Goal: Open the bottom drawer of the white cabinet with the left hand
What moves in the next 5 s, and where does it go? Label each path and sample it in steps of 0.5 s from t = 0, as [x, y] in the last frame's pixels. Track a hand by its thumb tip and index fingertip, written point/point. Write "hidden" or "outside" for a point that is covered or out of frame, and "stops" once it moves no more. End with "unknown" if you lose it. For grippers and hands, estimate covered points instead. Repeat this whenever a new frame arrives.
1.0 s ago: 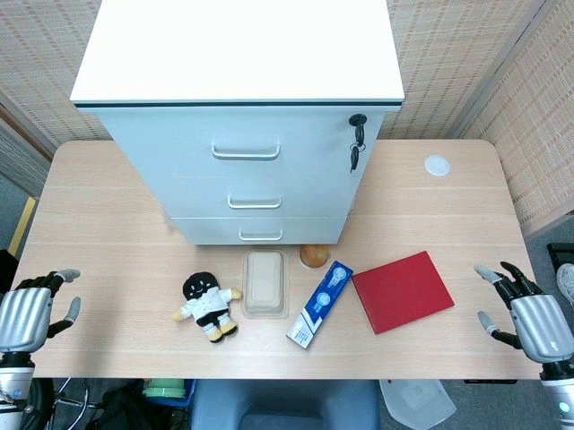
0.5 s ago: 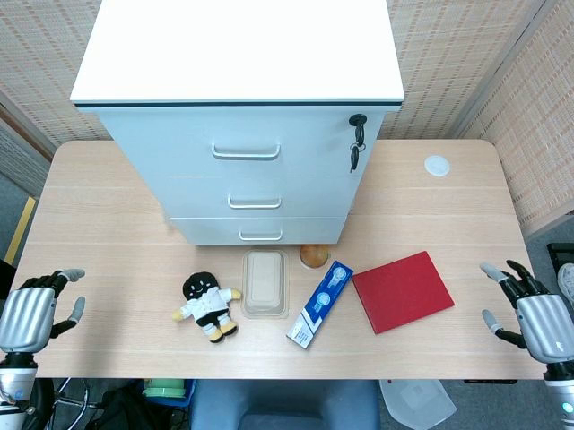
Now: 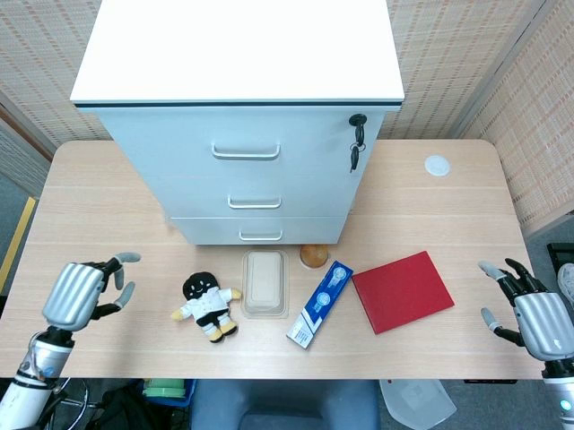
white cabinet drawer: [259, 230] [259, 230] [259, 230] [259, 230] [259, 230] [259, 231] [259, 233] [259, 236] [259, 240] [259, 244] [259, 248]
left robot hand: [133, 283]/[140, 257] [201, 277]/[215, 250] [237, 266]/[253, 241] [248, 260]/[264, 236] [249, 257]/[262, 234] [248, 256]/[261, 235] [247, 260]/[260, 238] [245, 266]/[258, 244] [243, 275]/[256, 252] [243, 283]/[256, 260] [243, 290]/[257, 267]
right robot hand: [483, 309]/[479, 262] [467, 313]/[459, 268] [467, 314]/[460, 270] [474, 319]/[469, 275] [481, 321]/[476, 276] stops

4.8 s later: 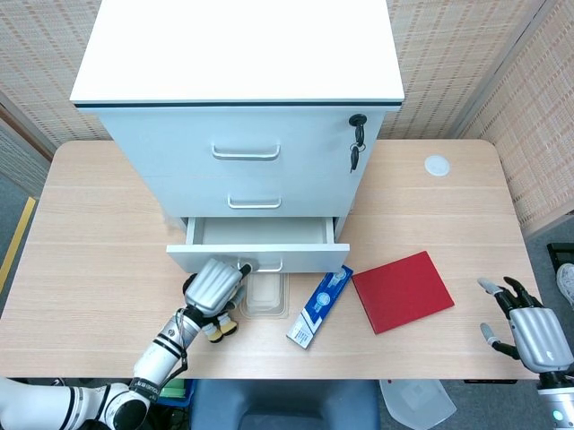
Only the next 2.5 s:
white cabinet drawer: [259, 246] [259, 250] [259, 254] stops
left robot hand: [244, 287]/[257, 264] [242, 295]/[256, 272] [242, 303]/[255, 281] [242, 309]/[255, 286] [241, 308]/[251, 290] [239, 305]/[243, 295]

